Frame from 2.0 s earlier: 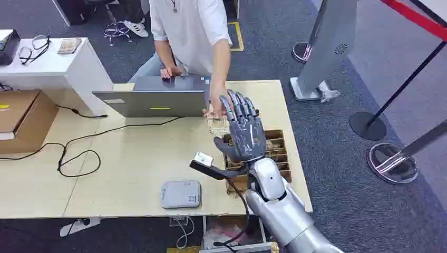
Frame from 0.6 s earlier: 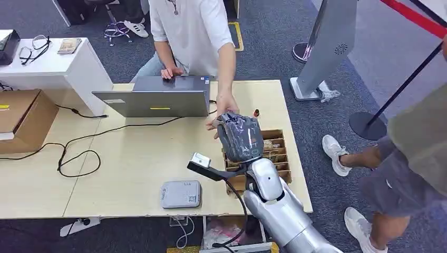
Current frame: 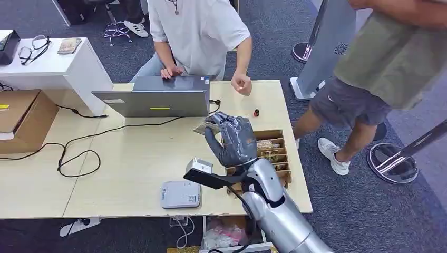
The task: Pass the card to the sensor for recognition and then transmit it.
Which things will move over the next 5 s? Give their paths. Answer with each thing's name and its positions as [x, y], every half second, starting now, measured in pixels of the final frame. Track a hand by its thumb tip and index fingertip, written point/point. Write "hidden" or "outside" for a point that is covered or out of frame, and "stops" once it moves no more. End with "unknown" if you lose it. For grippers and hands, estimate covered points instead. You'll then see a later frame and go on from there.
tan printed card: [207, 129] [171, 166] [171, 173] [170, 180] [171, 183] [176, 185] [180, 184] [183, 182] [183, 184] [181, 187] [181, 189]
robot hand: [207, 130]/[207, 120] [175, 165]/[172, 152] [174, 172]/[172, 159] [173, 178]/[172, 166] [174, 181]/[173, 168] [177, 183]/[176, 169] [180, 184]/[178, 171] [182, 185]/[180, 172] [182, 186]/[180, 173] [179, 189]/[177, 175] [178, 190]/[177, 177]
human hand on the left: [182, 70]/[172, 75] [186, 64]/[184, 68] [187, 68]/[183, 73] [187, 72]/[183, 77] [187, 74]/[183, 78] [186, 74]/[181, 78] [186, 71]/[182, 76] [187, 67]/[182, 72] [181, 63]/[177, 68] stops
human hand on the right: [241, 86]/[236, 87] [237, 97]/[241, 102] [239, 102]/[245, 105] [242, 108]/[250, 108] [239, 102]/[248, 104] [242, 99]/[251, 99] [242, 96]/[251, 95] [237, 86]/[243, 88] [222, 72]/[224, 78] [235, 98]/[222, 103] [236, 100]/[223, 105]

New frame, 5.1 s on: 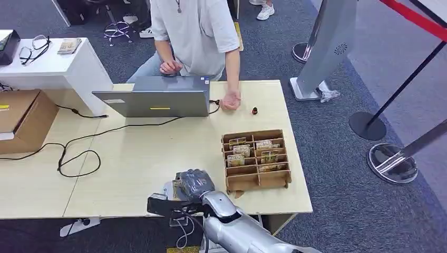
tan printed card: [181, 189] [182, 190] [179, 180] [175, 170] [179, 144] [194, 106] [205, 87] [212, 81] [223, 75] [240, 89] [239, 92]
robot hand: [178, 191]/[177, 177] [180, 191]/[179, 178] [175, 182]/[175, 168] [171, 172]/[171, 158] [178, 145]/[179, 132] [192, 109]/[191, 99] [198, 98]/[199, 78] [200, 105]/[207, 64] [200, 128]/[210, 83] [208, 123]/[224, 90] [225, 132]/[241, 98]
human hand on the left: [181, 66]/[175, 71] [180, 66]/[175, 71] [180, 66]/[175, 71] [180, 66]/[175, 71] [181, 66]/[175, 71] [183, 67]/[176, 72] [184, 68]/[177, 73] [184, 68]/[177, 73] [186, 71]/[177, 76] [188, 72]/[179, 79] [184, 71]/[176, 81]
human hand on the right: [236, 100]/[223, 106] [236, 101]/[222, 106] [236, 100]/[222, 106] [237, 99]/[222, 106] [238, 92]/[222, 99] [223, 94]/[207, 104] [211, 93]/[197, 99] [209, 85]/[198, 79] [222, 72]/[211, 74] [236, 88]/[244, 94] [236, 90]/[243, 96]

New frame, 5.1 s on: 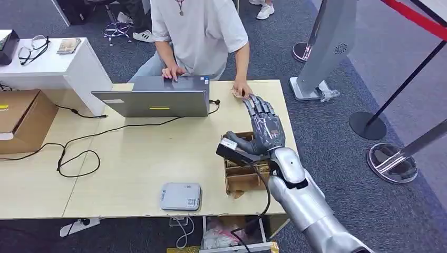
robot hand: [228, 134]/[244, 100] [242, 152]/[256, 115] [261, 174]/[270, 133] [270, 180]/[267, 140] [274, 168]/[271, 129] [274, 168]/[271, 129] [274, 167]/[270, 131] [274, 164]/[269, 137] [274, 161]/[268, 141] stops
human hand on the left: [184, 71]/[176, 81] [191, 65]/[189, 71] [187, 74]/[184, 78] [188, 73]/[184, 78] [188, 73]/[184, 78] [194, 71]/[193, 77] [201, 69]/[201, 74] [199, 69]/[197, 74] [196, 69]/[194, 75] stops
human hand on the right: [236, 91]/[243, 96] [237, 96]/[244, 99] stops

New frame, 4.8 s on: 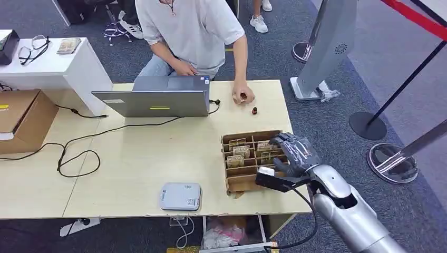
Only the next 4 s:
tan printed card: [242, 98] [242, 98] [242, 98] [242, 98] [242, 98] [242, 98] [248, 83] hidden [212, 87]
yellowish printed card: [269, 158] [269, 158] [269, 158] [270, 159] [268, 157] [271, 136] [259, 102] hidden hidden
robot hand: [275, 161]/[270, 142] [275, 162]/[269, 142] [274, 162]/[269, 145] [272, 160]/[270, 151] [268, 159]/[266, 150] [267, 137]/[270, 129] [254, 104]/[254, 96] [227, 93]/[224, 84] [210, 96]/[207, 79]
human hand on the left: [196, 70]/[194, 75] [196, 69]/[193, 75] [196, 69]/[194, 75] [197, 70]/[195, 75] [195, 69]/[193, 75] [196, 70]/[193, 75] [195, 70]/[192, 75] [195, 71]/[191, 75] [185, 64]/[180, 69]
human hand on the right: [237, 100]/[244, 102] [237, 100]/[244, 102] [237, 100]/[244, 102] [237, 100]/[244, 102] [237, 100]/[244, 102] [237, 100]/[244, 102] [257, 75]/[235, 81] [236, 80]/[215, 81] [222, 82]/[205, 86]

